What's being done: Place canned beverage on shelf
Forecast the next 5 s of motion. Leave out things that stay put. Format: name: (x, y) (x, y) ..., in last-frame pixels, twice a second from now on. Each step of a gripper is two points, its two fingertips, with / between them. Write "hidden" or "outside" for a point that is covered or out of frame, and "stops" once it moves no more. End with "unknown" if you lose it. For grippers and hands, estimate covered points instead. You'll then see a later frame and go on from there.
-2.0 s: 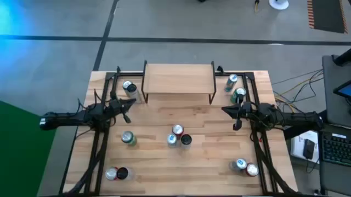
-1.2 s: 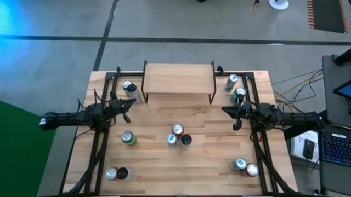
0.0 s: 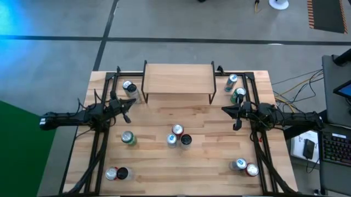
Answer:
robot's left gripper: (136, 99)/(136, 99) (136, 99)/(136, 99) (136, 99)/(136, 99) (137, 100)/(137, 100) (137, 93)/(140, 97) (142, 93)/(146, 100) (144, 96)/(147, 103) (145, 98)/(148, 105) (146, 100)/(149, 107) stops
robot's right gripper: (220, 109)/(220, 109) (220, 109)/(220, 109) (220, 108)/(220, 108) (222, 101)/(222, 101) (219, 107)/(220, 105) (215, 110)/(219, 104) (229, 92)/(237, 86) (233, 93)/(244, 86) (236, 93)/(246, 87) (234, 94)/(244, 88) (235, 95)/(242, 89)

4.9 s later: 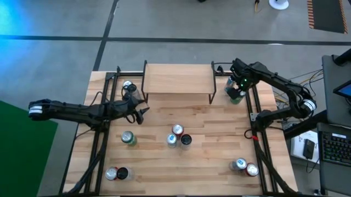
green soda can: (237, 96) (237, 95) (238, 95) (239, 95) (238, 92) (234, 85) (230, 78) (215, 65) (208, 63) stops
robot's right gripper: (235, 95)/(242, 90) (238, 93)/(245, 88) (236, 93)/(244, 88) (237, 94)/(245, 88) (242, 95)/(249, 89) (241, 83)/(249, 78) (231, 77)/(239, 71) (216, 62)/(224, 55) (208, 63)/(215, 55) (206, 64)/(213, 57) (206, 63)/(213, 54)

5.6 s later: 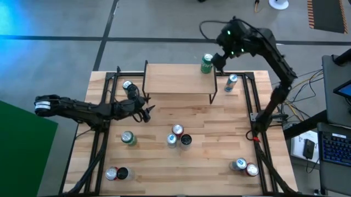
robot's left gripper: (151, 98)/(155, 105) (151, 103)/(155, 110) (129, 85)/(135, 91) (120, 78)/(129, 83) (120, 79)/(129, 84) (123, 82)/(132, 87) (122, 82)/(130, 87) (124, 83)/(133, 88) (123, 79)/(131, 84) (121, 87)/(131, 92) (125, 85)/(133, 90)
robot's right gripper: (214, 60)/(222, 51) (216, 94)/(223, 84) (211, 100)/(216, 90) (210, 99)/(214, 88) (210, 95)/(216, 85) stops

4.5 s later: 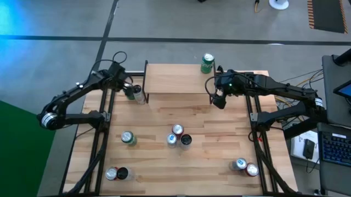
green soda can: (129, 91) (130, 91) (128, 88) (129, 79) (137, 79) (155, 88) (176, 92) (182, 91) (188, 89) (197, 84) (206, 78)
robot's left gripper: (121, 87)/(131, 92) (125, 85)/(133, 90) (124, 82)/(131, 87) (123, 72)/(130, 79) (132, 70)/(136, 79) (155, 80)/(156, 91) (178, 84)/(176, 95) (189, 85)/(187, 96) (191, 84)/(189, 96) (184, 80)/(183, 92) (168, 80)/(168, 93)
robot's right gripper: (211, 94)/(216, 84) (210, 94)/(215, 83) (210, 94)/(215, 84) (201, 96)/(205, 85) (195, 100)/(196, 88) (191, 103)/(191, 91) (190, 99)/(192, 86) (186, 97)/(189, 84) (186, 94)/(189, 85) (193, 86)/(196, 77) (202, 80)/(206, 71)

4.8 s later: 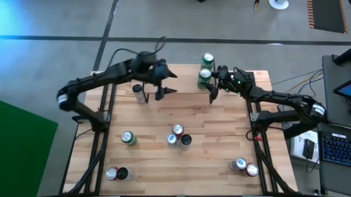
green soda can: (129, 138) (129, 138) (129, 138) (129, 138) (129, 140) (128, 141) (128, 142) hidden (148, 116) (159, 113) (172, 109)
robot's left gripper: (176, 78)/(176, 91) (158, 84)/(159, 97) (154, 94)/(154, 107) (145, 101)/(146, 113) (138, 121)/(138, 134) (131, 130)/(133, 141) (125, 133)/(128, 144) (128, 132)/(129, 143) (139, 117)/(140, 129) (160, 106)/(158, 117) (172, 102)/(170, 114)
robot's right gripper: (201, 81)/(205, 73) (204, 78)/(208, 69) (205, 77)/(210, 67) (210, 75)/(213, 65) (213, 82)/(216, 71) (212, 85)/(215, 74) (210, 85)/(213, 75) (211, 85)/(213, 75) (207, 98)/(208, 87) (203, 110)/(205, 98) (200, 117)/(202, 106)

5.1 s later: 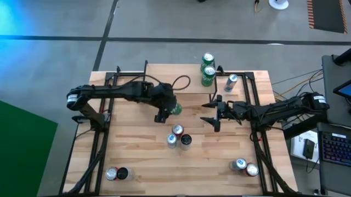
green soda can: (174, 108) (178, 106) (180, 106) (181, 107) (184, 106) (192, 105) (190, 104) (187, 103) (187, 104) (187, 105) (192, 100)
robot's left gripper: (174, 101)/(172, 113) (177, 99)/(176, 110) (178, 100)/(176, 111) (180, 101)/(178, 113) (178, 97)/(176, 111) (184, 96)/(184, 111) (193, 99)/(192, 112) (189, 97)/(189, 108) stops
robot's right gripper: (200, 117)/(201, 106) (190, 116)/(192, 105) (179, 113)/(182, 101) (176, 113)/(178, 103) (181, 112)/(182, 102) (187, 111)/(188, 100) (185, 112)/(186, 100) (188, 109)/(190, 96) (190, 111)/(191, 97) (182, 109)/(184, 96) (186, 105)/(189, 94)

